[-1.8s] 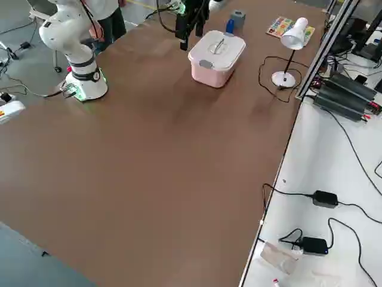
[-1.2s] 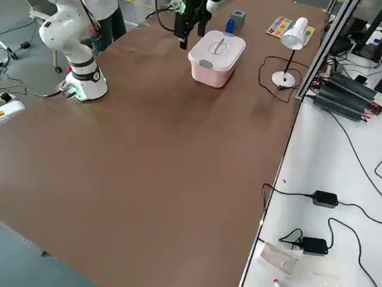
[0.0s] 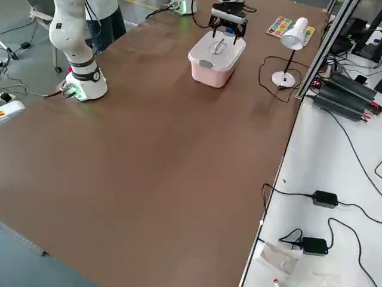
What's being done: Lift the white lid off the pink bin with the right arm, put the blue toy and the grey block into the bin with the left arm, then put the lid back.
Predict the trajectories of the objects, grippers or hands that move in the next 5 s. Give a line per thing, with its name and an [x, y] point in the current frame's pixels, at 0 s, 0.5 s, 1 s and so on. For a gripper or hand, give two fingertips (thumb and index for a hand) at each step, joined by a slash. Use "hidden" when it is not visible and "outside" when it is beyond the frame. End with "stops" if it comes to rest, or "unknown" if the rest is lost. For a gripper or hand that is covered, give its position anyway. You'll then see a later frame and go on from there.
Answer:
white lid with grey handle: [217, 50] [217, 50] [217, 50] [217, 50] [217, 50] [217, 50] [216, 48] [215, 45] [212, 54] [210, 64] [209, 66]
blue toy: [230, 27] hidden hidden hidden [233, 24] [243, 9] hidden hidden hidden hidden hidden
robot's left gripper: [241, 7]/[244, 1] [232, 20]/[235, 14] [227, 29]/[230, 24] [228, 29]/[229, 26] [230, 25]/[232, 22] [241, 9]/[242, 6] outside outside [248, 6]/[247, 2] [230, 20]/[229, 16] [220, 37]/[219, 32]
robot's right gripper: [215, 37]/[234, 43] [214, 36]/[230, 43] [214, 39]/[229, 45] [211, 42]/[226, 47] [215, 44]/[223, 47] [218, 45]/[219, 45] [219, 44]/[220, 44] [217, 39]/[218, 39] [218, 40]/[219, 41] [213, 56]/[215, 56] [212, 60]/[213, 60]

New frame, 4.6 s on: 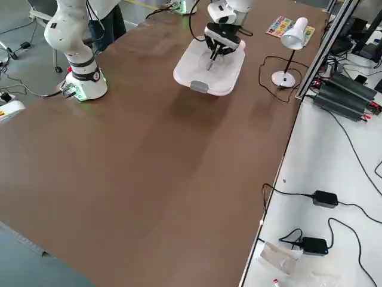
robot's left gripper: [224, 25]/[223, 21] [220, 37]/[219, 33] [235, 31]/[232, 23] [256, 19]/[253, 10] [250, 13]/[250, 5] [235, 19]/[238, 13] [235, 17]/[238, 12] [236, 17]/[238, 13] [238, 15]/[239, 13] [250, 2]/outside [241, 1]/outside

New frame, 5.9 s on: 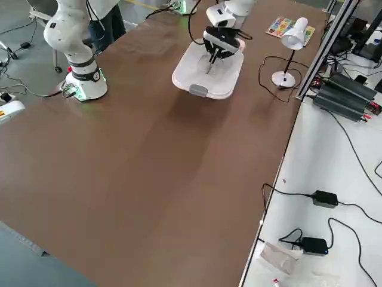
white lid with grey handle: [208, 68] [214, 60] [219, 53] [221, 48] [220, 48] stops
human hand: outside outside outside outside outside [96, 20]/[94, 26] [99, 21]/[96, 26] [102, 21]/[99, 26] [104, 21]/[102, 26] stops
robot's left gripper: [229, 34]/[227, 32] [242, 25]/[237, 19] outside outside outside outside outside stops
robot's right gripper: [211, 61]/[213, 62] [212, 61]/[213, 61] [218, 50]/[219, 51] [224, 41]/[226, 41] [222, 42]/[223, 42] [220, 41]/[221, 42] [220, 41]/[221, 41] [218, 44]/[219, 44] stops

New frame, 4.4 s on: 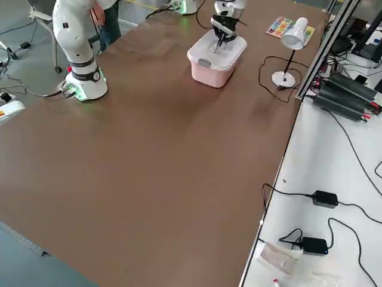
robot's right gripper: [219, 44]/[220, 45] [220, 45]/[221, 45] [220, 44]/[221, 45] [220, 44]/[221, 45] [217, 42]/[224, 46] [215, 40]/[227, 47] [213, 39]/[227, 47] [216, 38]/[230, 47] [217, 32]/[235, 38] [212, 32]/[230, 32] [195, 45]/[212, 38]

